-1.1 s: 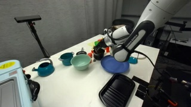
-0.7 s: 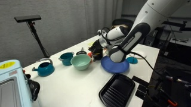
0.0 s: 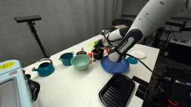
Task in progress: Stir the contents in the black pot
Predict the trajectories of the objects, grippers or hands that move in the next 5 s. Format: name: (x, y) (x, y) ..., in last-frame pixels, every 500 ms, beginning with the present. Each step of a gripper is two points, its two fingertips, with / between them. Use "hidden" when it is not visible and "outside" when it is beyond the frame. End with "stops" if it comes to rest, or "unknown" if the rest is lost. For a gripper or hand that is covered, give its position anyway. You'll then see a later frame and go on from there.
gripper: (95, 47)/(94, 47) (93, 50)/(93, 51) (94, 43)/(94, 44) (94, 48)/(94, 49) (89, 47)/(89, 48) (93, 41)/(93, 42) (95, 47)/(94, 48) (92, 45)/(92, 46) (96, 42)/(95, 43) (94, 51)/(93, 52) (94, 48)/(93, 49)

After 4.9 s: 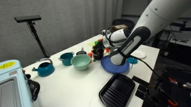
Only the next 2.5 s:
wooden spoon: (96, 51) (99, 50) (98, 49) (97, 47) (96, 50) (99, 51)
gripper: (93, 48)/(93, 49) (98, 45)/(97, 46) (96, 45)/(95, 46) (94, 42)/(94, 43) (95, 46)/(94, 47) (99, 47)/(95, 52)

